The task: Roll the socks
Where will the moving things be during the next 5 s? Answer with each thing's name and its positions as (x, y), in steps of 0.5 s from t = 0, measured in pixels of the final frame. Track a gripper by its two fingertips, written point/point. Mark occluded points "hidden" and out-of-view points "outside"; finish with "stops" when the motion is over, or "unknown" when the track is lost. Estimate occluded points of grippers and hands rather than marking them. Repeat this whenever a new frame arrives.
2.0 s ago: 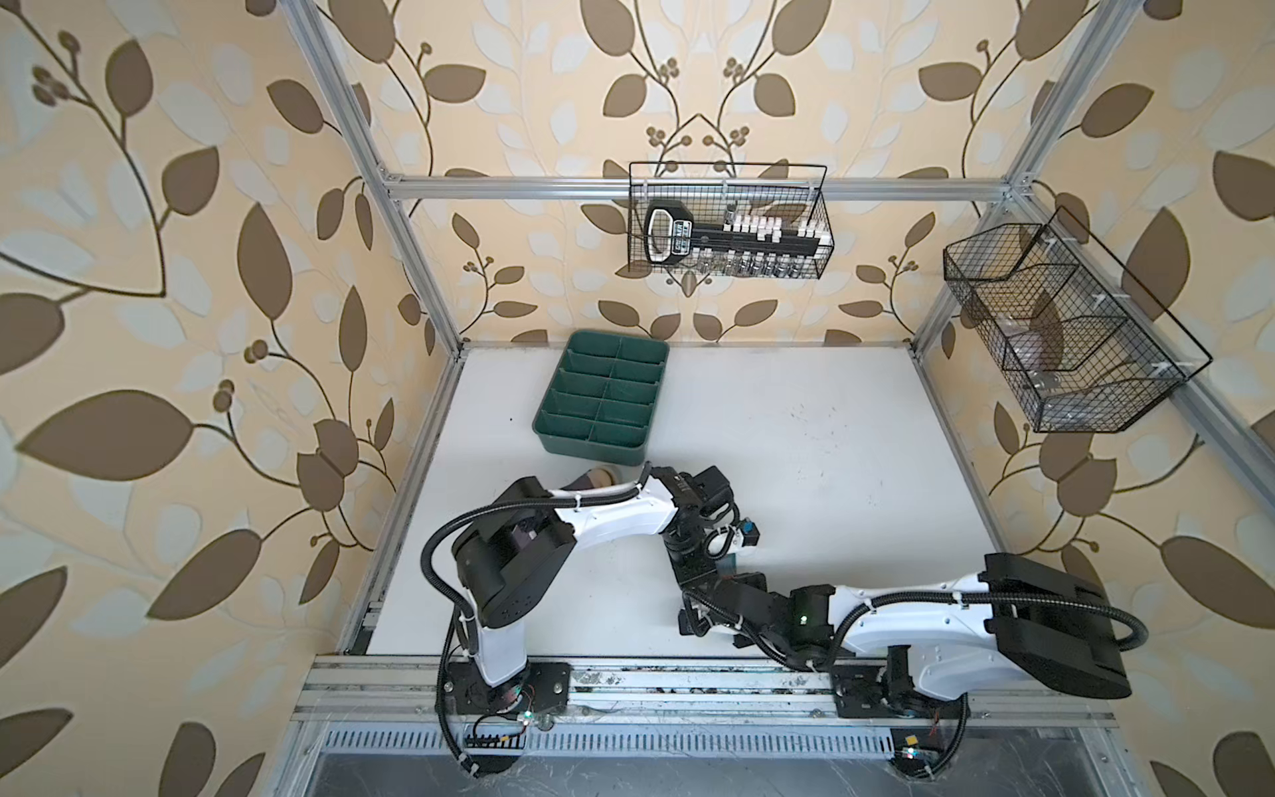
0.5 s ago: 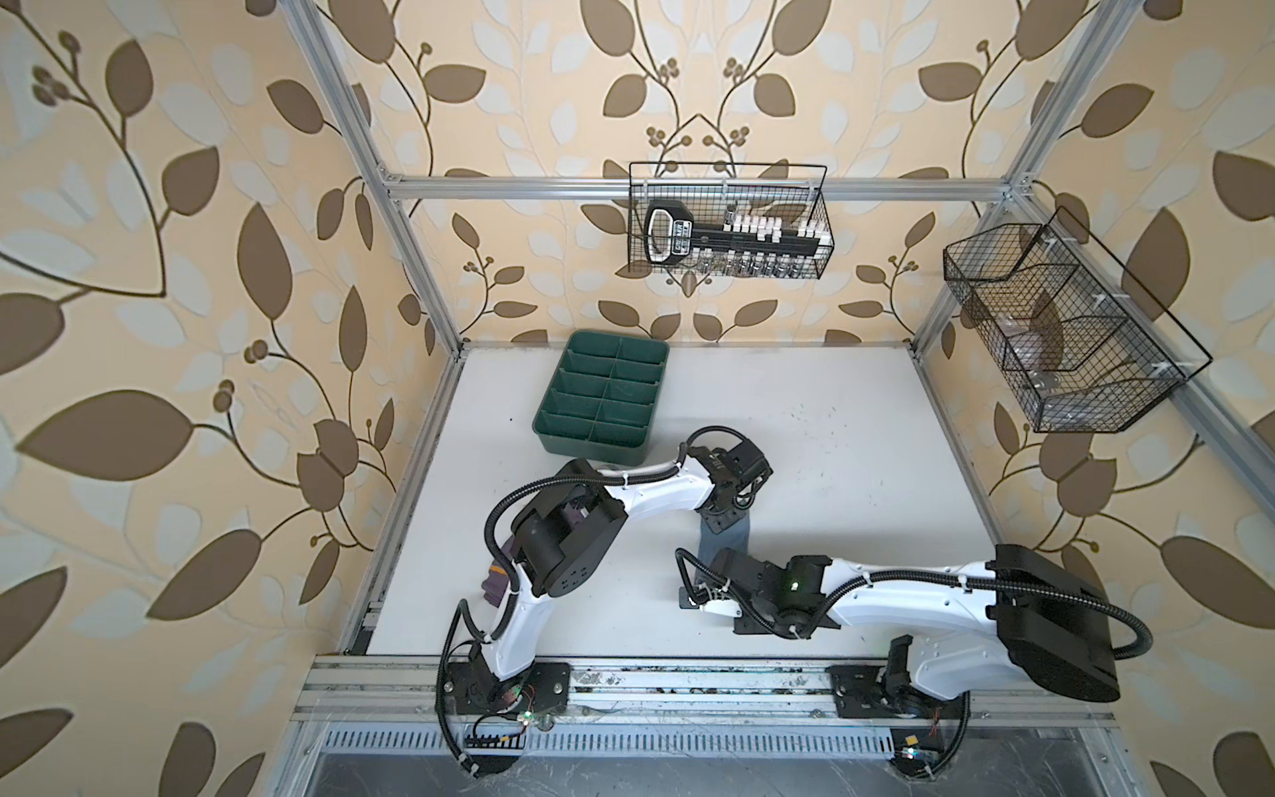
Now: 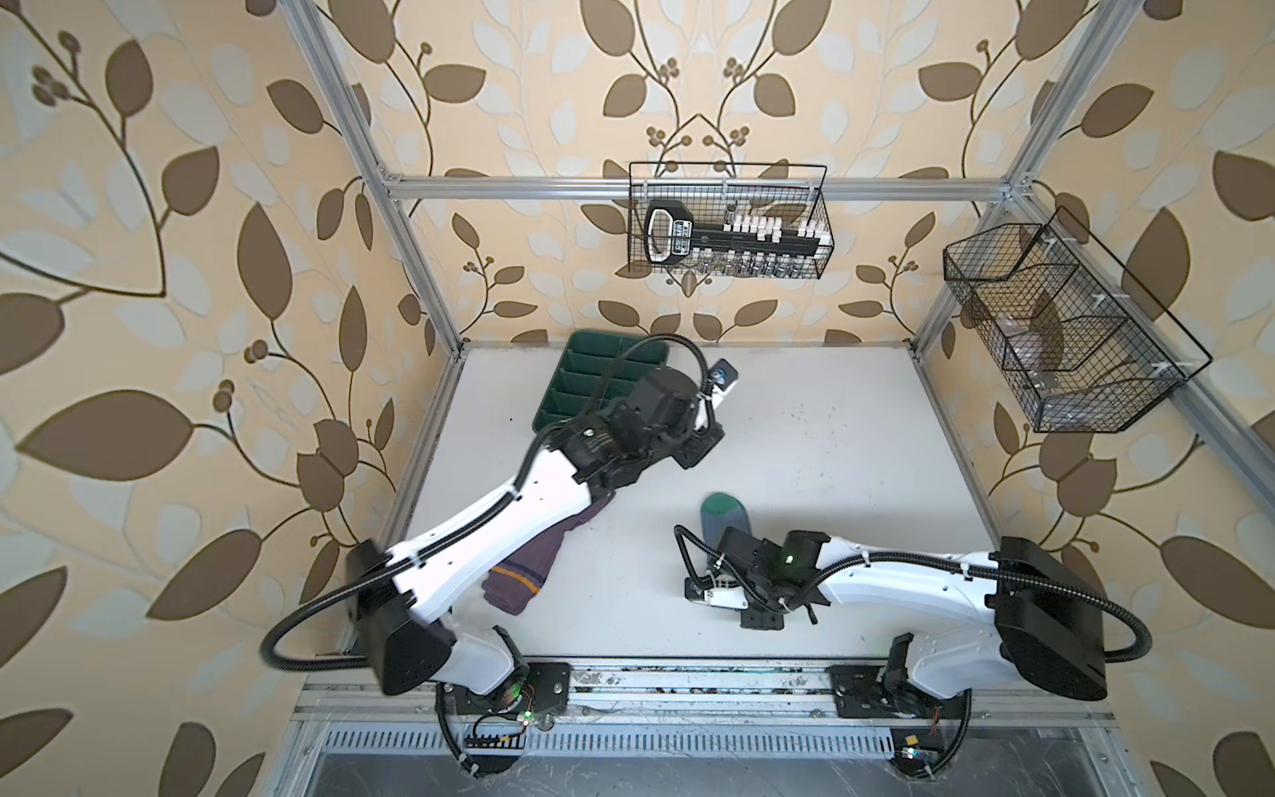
blue sock with green toe: (725, 548) (725, 552) (729, 558) (729, 558) (731, 554) (735, 561) (739, 578) (741, 569) (735, 566) (728, 558) (727, 552)
robot's left gripper: (693, 401)/(719, 429) (649, 489)/(662, 533) (690, 579)/(686, 611) (709, 593)/(706, 610) (710, 592)/(710, 595) (725, 598)/(725, 601) (722, 589)/(723, 591) (720, 586)/(721, 588) (717, 582)/(719, 585) (673, 466)/(690, 489) (629, 473)/(647, 516)
robot's right gripper: (743, 606)/(742, 601) (736, 600)/(736, 595) (733, 605)/(733, 601) (732, 605)/(732, 601) (733, 606)/(733, 590) (778, 479)/(812, 448) (791, 523)/(814, 486) (744, 614)/(739, 575) (734, 581)/(733, 576) (733, 597)/(733, 593) (731, 596)/(731, 592)

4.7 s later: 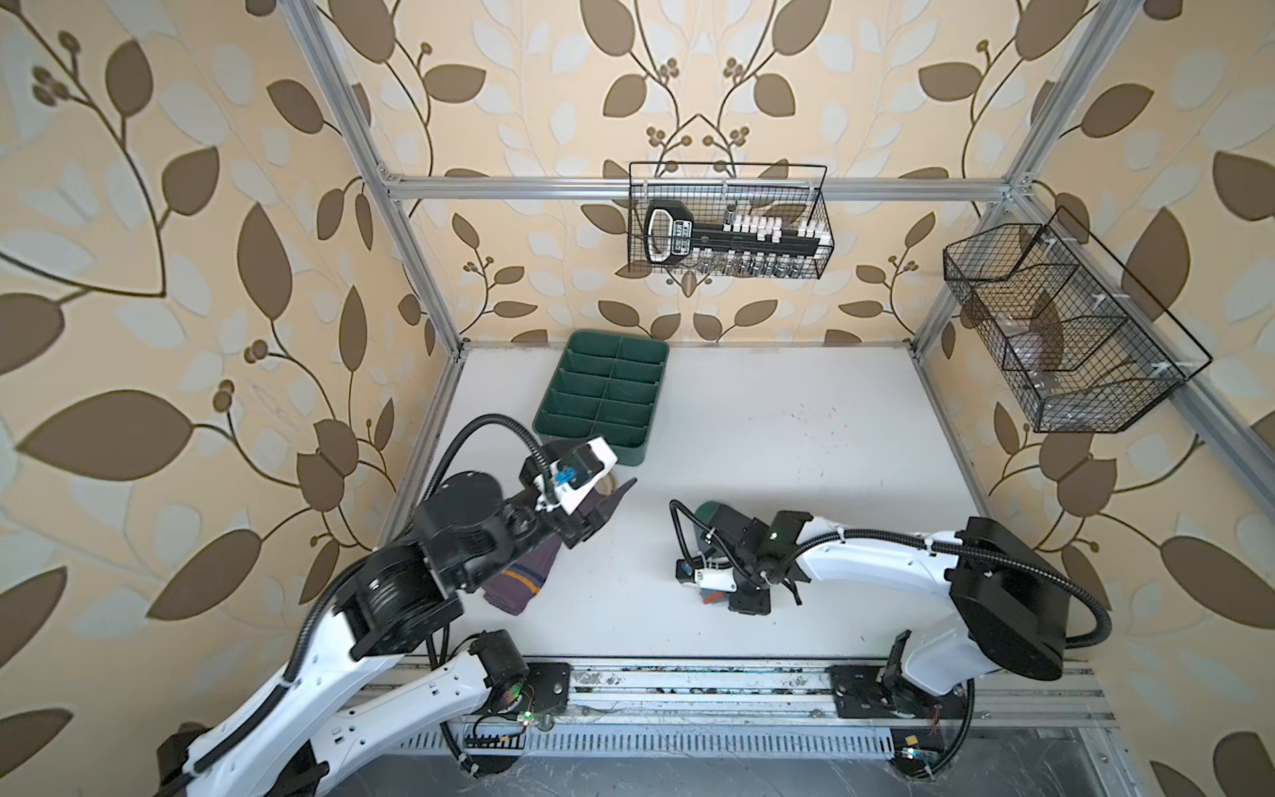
blue sock with green toe: (725, 552) (730, 552) (730, 551) (728, 550) (724, 551) (736, 575) (745, 582) (733, 578) (731, 576) (720, 556) (716, 552)
robot's left gripper: (609, 440)/(638, 479) (681, 552)/(683, 595) (703, 586)/(701, 617) (716, 575)/(717, 601) (717, 585)/(717, 592) (725, 597)/(726, 603) (725, 592)/(727, 597) (725, 592)/(727, 596) (724, 590)/(728, 595) (671, 502)/(686, 513) (685, 508)/(699, 514)
robot's right gripper: (732, 598)/(732, 594) (731, 595)/(731, 589) (730, 595)/(731, 587) (730, 595)/(731, 587) (729, 594)/(732, 579) (824, 434)/(849, 426) (761, 557)/(770, 527) (760, 604)/(752, 573) (748, 582)/(747, 579) stops

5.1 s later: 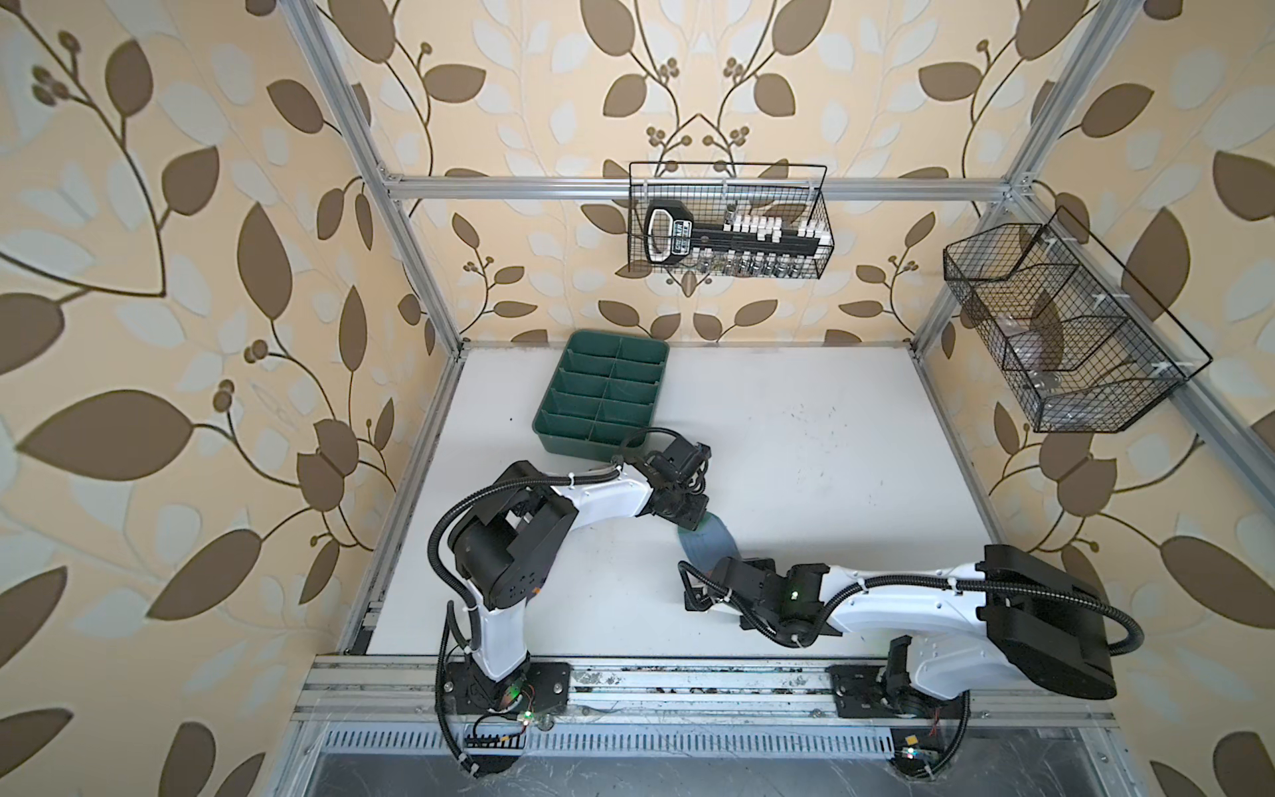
blue sock with green toe: (715, 552) (705, 548) (703, 560) (708, 582) (712, 579) (709, 558) (705, 554) (713, 552) (731, 564) (742, 570) (742, 571)
robot's left gripper: (689, 510)/(702, 516) (714, 494)/(726, 498) (670, 402)/(699, 415) (633, 486)/(652, 523) (674, 579)/(676, 617) (699, 575)/(702, 607) (703, 581)/(704, 586) (716, 584)/(717, 590) (726, 582)/(729, 588) stops
robot's right gripper: (740, 584)/(739, 579) (727, 585)/(727, 581) (722, 590)/(722, 586) (724, 609)/(724, 598) (721, 603)/(721, 587) (720, 602)/(720, 583) (722, 595)/(721, 570) (777, 467)/(811, 441) (801, 489)/(830, 460) (776, 618)/(764, 580) (753, 581)/(745, 552)

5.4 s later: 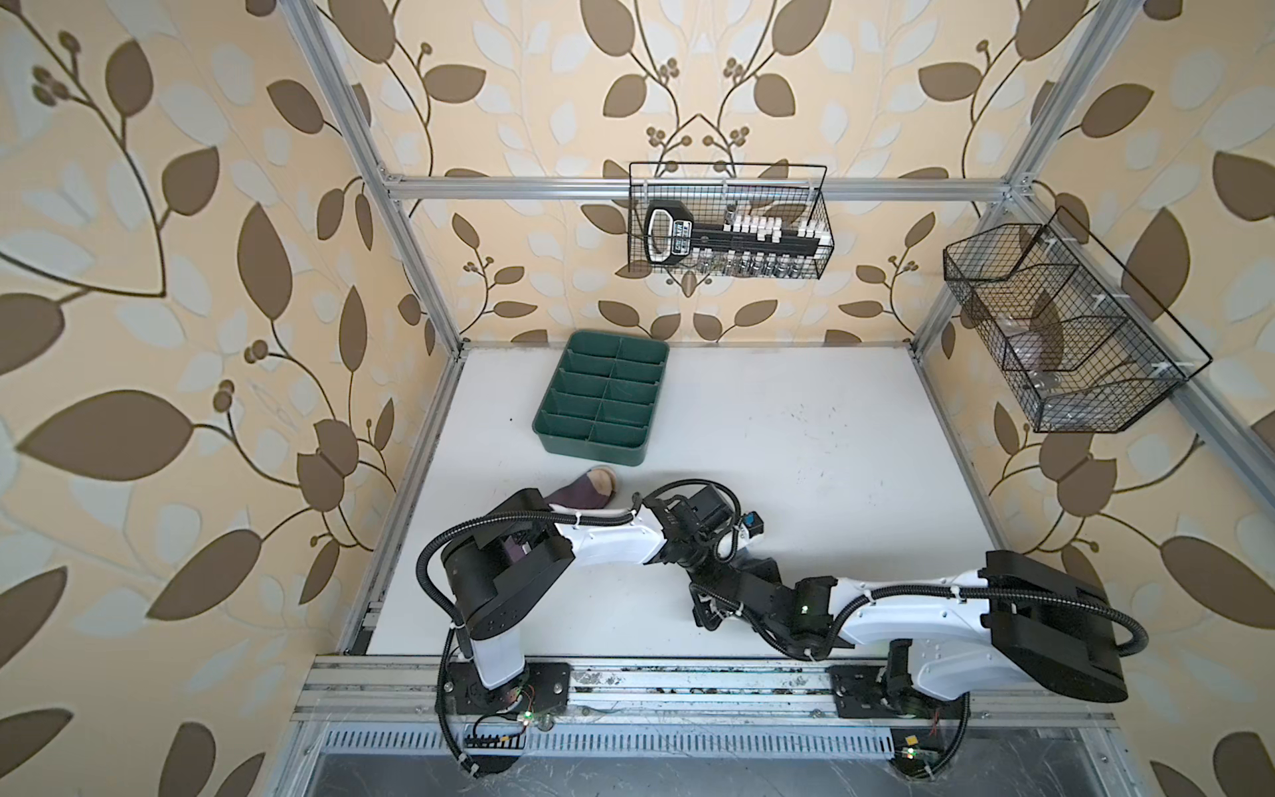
robot's left gripper: (726, 576)/(732, 586) (681, 497)/(704, 525) (644, 511)/(656, 558) (708, 597)/(701, 631) (724, 583)/(723, 602) (721, 582)/(721, 587) (724, 584)/(725, 588) (729, 575)/(731, 579) (734, 575)/(736, 578) (729, 571)/(732, 575) (700, 520)/(713, 540)
robot's right gripper: (747, 577)/(746, 571) (757, 598)/(756, 591) (744, 598)/(744, 591) (743, 595)/(743, 589) (741, 596)/(741, 591) (737, 592)/(738, 574) (803, 470)/(827, 450) (786, 558)/(796, 523) (754, 599)/(748, 568) (740, 571)/(739, 561) (745, 591)/(744, 584)

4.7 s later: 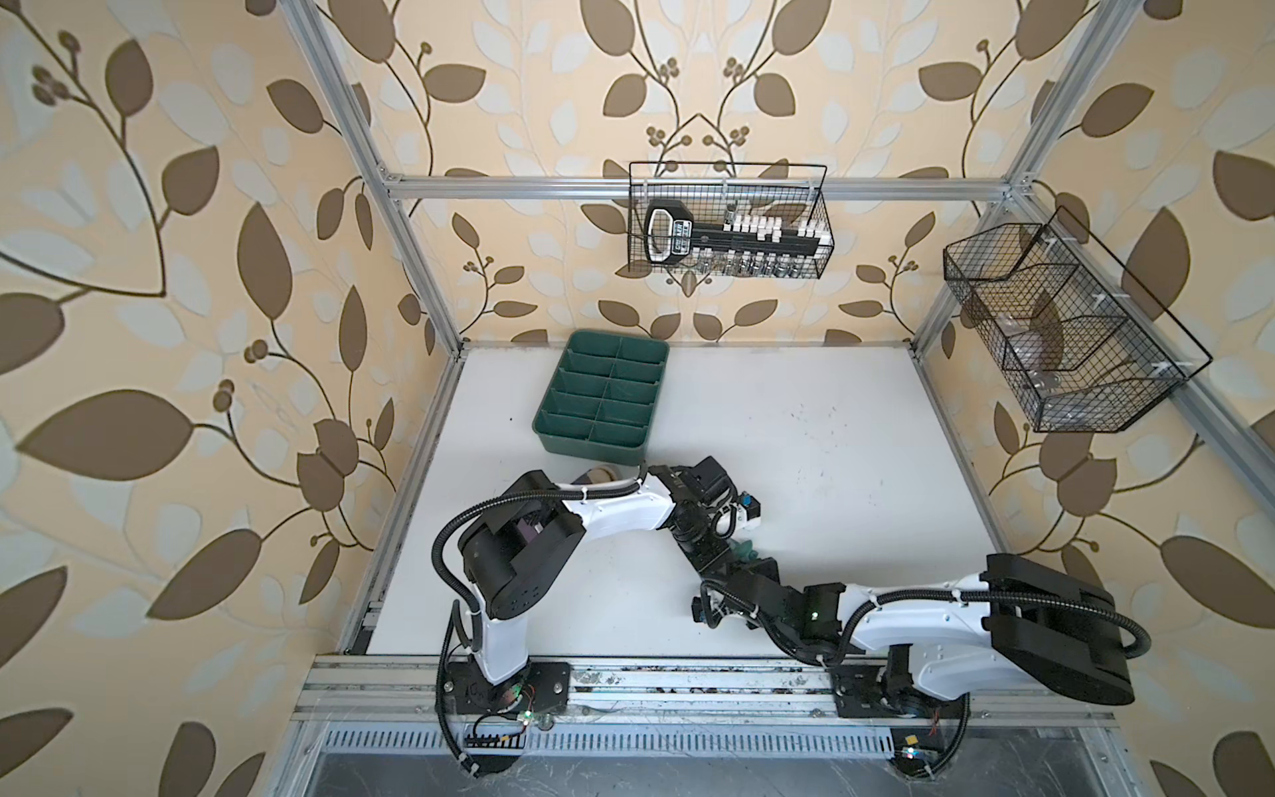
robot's left gripper: (722, 569)/(730, 580) (645, 465)/(674, 498) (663, 537)/(669, 593) (693, 584)/(690, 624) (710, 585)/(714, 616) (712, 591)/(714, 600) (716, 593)/(719, 602) (710, 585)/(714, 591) (713, 586)/(718, 591) (713, 584)/(717, 589) (689, 532)/(705, 552)
robot's right gripper: (738, 573)/(737, 568) (749, 595)/(748, 589) (734, 603)/(734, 597) (733, 600)/(733, 594) (732, 601)/(732, 596) (730, 602)/(729, 580) (778, 466)/(805, 439) (780, 577)/(786, 539) (747, 601)/(740, 569) (729, 579)/(727, 567) (731, 586)/(730, 579)

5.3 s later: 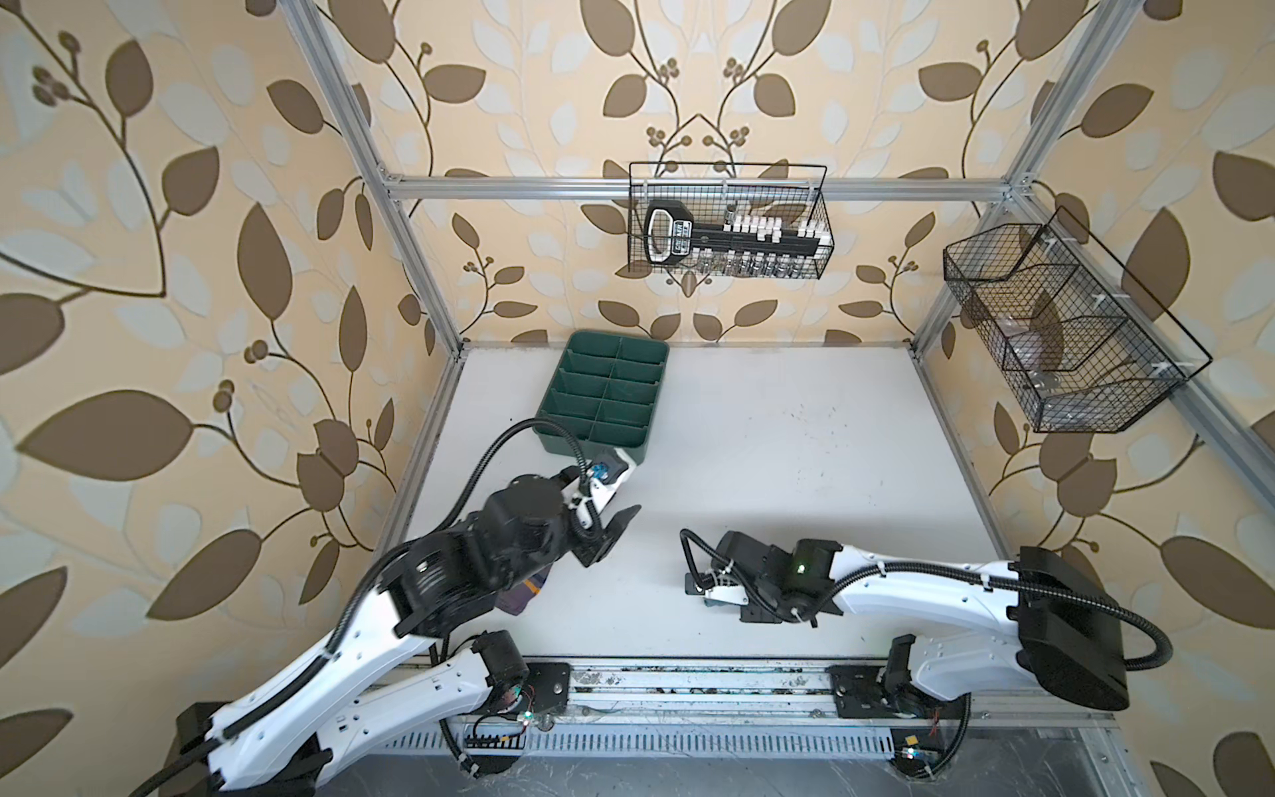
blue sock with green toe: (731, 586) (737, 586) (736, 576) (730, 559) (725, 536) (720, 513) stops
robot's left gripper: (611, 476)/(639, 507) (635, 535)/(643, 575) (690, 576)/(689, 616) (625, 472)/(669, 519) (523, 421)/(580, 425) (518, 408)/(555, 405) (520, 392)/(542, 391) (519, 401)/(547, 396) (528, 408)/(558, 401) (544, 405)/(571, 400) (564, 414)/(574, 413)
robot's right gripper: (740, 591)/(740, 583) (738, 593)/(739, 586) (737, 590)/(738, 584) (723, 546)/(724, 539) (736, 468)/(739, 461) (727, 510)/(730, 502) (728, 527)/(731, 518) stops

